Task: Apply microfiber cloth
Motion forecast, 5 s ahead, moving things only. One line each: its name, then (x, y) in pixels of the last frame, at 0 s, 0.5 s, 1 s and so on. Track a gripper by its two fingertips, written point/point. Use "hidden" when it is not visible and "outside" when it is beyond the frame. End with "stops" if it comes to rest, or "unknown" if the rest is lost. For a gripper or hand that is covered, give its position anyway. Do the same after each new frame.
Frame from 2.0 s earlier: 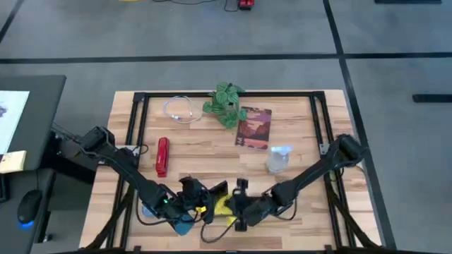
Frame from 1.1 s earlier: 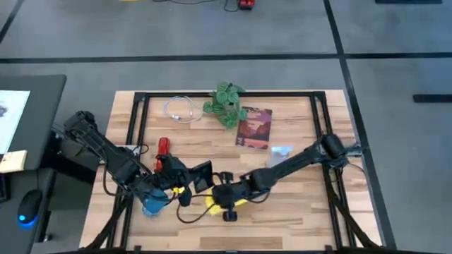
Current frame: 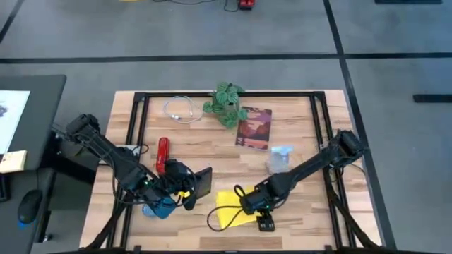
black smartphone: (203, 183) (208, 201) (212, 221) (212, 226) (217, 227) (233, 221) (253, 193) (248, 193) (245, 193) (242, 195) (236, 194)
left gripper: (198, 180)/(201, 184) (208, 194)/(208, 198) (215, 210)/(213, 213) (215, 212)/(212, 215) (213, 207)/(211, 212) (213, 196)/(214, 204) (229, 190)/(228, 197) (238, 191)/(237, 200) (240, 193)/(239, 202) (237, 196)/(238, 201) (232, 196)/(233, 201)
right gripper: (240, 203)/(242, 207) (233, 199)/(240, 208) (227, 203)/(236, 211) (222, 209)/(226, 214) (224, 213)/(226, 217) (237, 212)/(239, 216) (248, 192)/(250, 196) (246, 190)/(248, 195) (246, 188)/(249, 194) (249, 187)/(251, 193) (259, 188)/(262, 202)

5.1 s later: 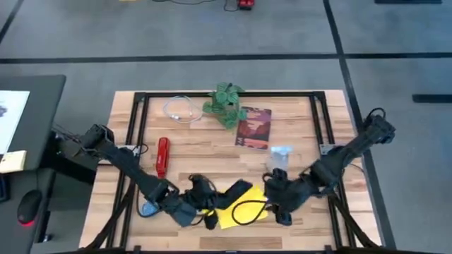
black smartphone: (234, 194) (239, 202) (235, 202) (235, 203) (233, 197) (228, 193) (224, 191) (224, 190) (230, 198) (243, 200) (232, 183)
yellow microfiber cloth: (242, 207) (242, 207) (242, 207) (242, 207) (242, 207) (242, 207) (242, 207) (242, 207) (242, 207) (244, 207) (234, 186)
clear spray bottle: (278, 159) (278, 159) (278, 159) (278, 159) (278, 159) (278, 159) (278, 159) (278, 159) (278, 160) (284, 174) (284, 195)
left gripper: (230, 196)/(232, 200) (234, 206)/(234, 210) (232, 206)/(232, 210) (233, 206)/(233, 210) (231, 201)/(232, 205) (226, 197)/(228, 201) (223, 196)/(225, 200) (222, 195)/(225, 200) (228, 202)/(230, 206) (240, 202)/(242, 207) (231, 185)/(233, 189)
right gripper: (264, 189)/(266, 206) (251, 199)/(248, 215) (237, 195)/(237, 200) (237, 195)/(237, 200) (244, 185)/(245, 197) (257, 175)/(259, 190) (280, 156)/(280, 171) (282, 145)/(282, 157) (278, 147)/(279, 154) (284, 159)/(285, 165) (288, 179)/(287, 185)

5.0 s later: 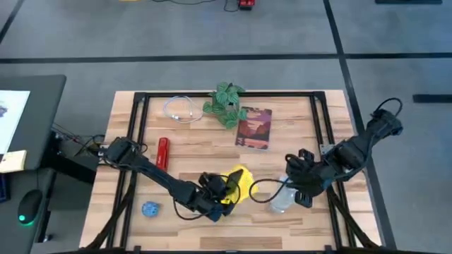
black smartphone: (232, 183) (229, 182) (227, 185) (227, 186) (227, 187) (227, 189) (230, 192) (237, 181) (239, 171) (240, 168) (240, 166)
clear spray bottle: (284, 195) (273, 200) (269, 203) (270, 208) (270, 209) (273, 211) (274, 212) (274, 212) (273, 212) (271, 211) (269, 210)
left gripper: (231, 185)/(233, 189) (226, 185)/(229, 189) (224, 187)/(226, 192) (222, 189)/(225, 193) (222, 190)/(225, 194) (222, 192)/(225, 196) (226, 195)/(228, 200) (234, 184)/(236, 188) (236, 176)/(239, 179) (236, 173)/(239, 176) (237, 171)/(240, 174)
right gripper: (288, 179)/(287, 185) (269, 177)/(273, 190) (262, 180)/(268, 197) (284, 180)/(286, 202) (276, 188)/(282, 212) (289, 195)/(292, 216) (286, 198)/(291, 216) (276, 190)/(287, 214) (273, 190)/(285, 214) (268, 191)/(281, 215) (263, 194)/(275, 218)

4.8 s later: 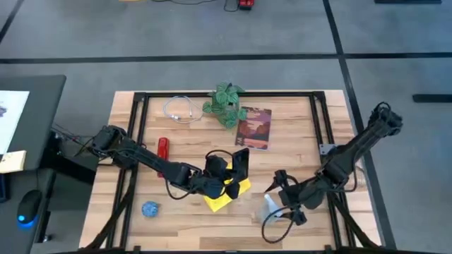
black smartphone: (240, 166) (241, 166) (245, 164) (246, 169) (246, 169) (245, 169) (243, 169) (237, 171) (226, 174) (217, 180) (210, 191)
yellow microfiber cloth: (227, 187) (227, 187) (227, 187) (227, 187) (227, 187) (227, 187) (227, 187) (227, 187) (227, 187) (226, 190) (222, 199)
clear spray bottle: (270, 210) (268, 210) (268, 210) (268, 210) (270, 209) (276, 207) (272, 186) (269, 174) stops
left gripper: (237, 171)/(239, 174) (237, 171)/(240, 174) (242, 169)/(244, 173) (242, 173)/(245, 177) (241, 173)/(244, 177) (241, 173)/(244, 177) (239, 173)/(241, 178) (233, 174)/(236, 178) (223, 176)/(226, 179) (215, 181)/(218, 184) (209, 191)/(211, 195)
right gripper: (265, 192)/(278, 216) (260, 198)/(271, 222) (260, 199)/(270, 222) (261, 200)/(269, 221) (267, 199)/(271, 217) (273, 194)/(276, 209) (279, 172)/(277, 189) (281, 166)/(278, 183) (278, 182)/(276, 200) (268, 191)/(266, 210) (248, 191)/(244, 213)

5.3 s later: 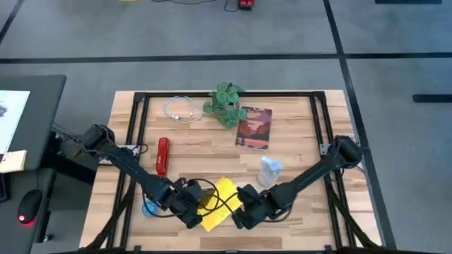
black smartphone: (206, 198) (207, 197) (208, 195) (218, 189) (220, 189) (221, 191) (219, 194) stops
left gripper: (205, 198)/(207, 201) (206, 196)/(208, 200) (207, 194)/(209, 198) (216, 188)/(218, 192) (218, 188)/(220, 192) (220, 190)/(222, 195) (218, 193)/(220, 197) stops
right gripper: (236, 190)/(231, 214) (233, 193)/(230, 213) (230, 195)/(230, 212) (218, 202)/(218, 207) (215, 195)/(215, 200) (220, 202)/(220, 207) (215, 198)/(215, 202) (214, 198)/(214, 202) (218, 198)/(218, 202) (222, 198)/(221, 202) (225, 198)/(225, 202)

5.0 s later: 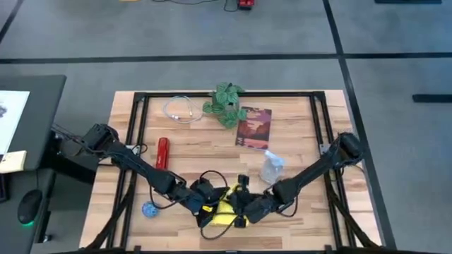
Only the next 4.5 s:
yellow microfiber cloth: (227, 207) (229, 200) (228, 206) (227, 200) (228, 200) (233, 195) (231, 201) (228, 208) stops
right gripper: (225, 198)/(225, 202) (228, 190)/(227, 195) (227, 197)/(226, 201) (225, 186)/(225, 190) (229, 191)/(228, 195) (238, 197)/(238, 202) (232, 199)/(232, 204) (226, 201)/(226, 206) (224, 200)/(224, 204) (222, 198)/(222, 202)

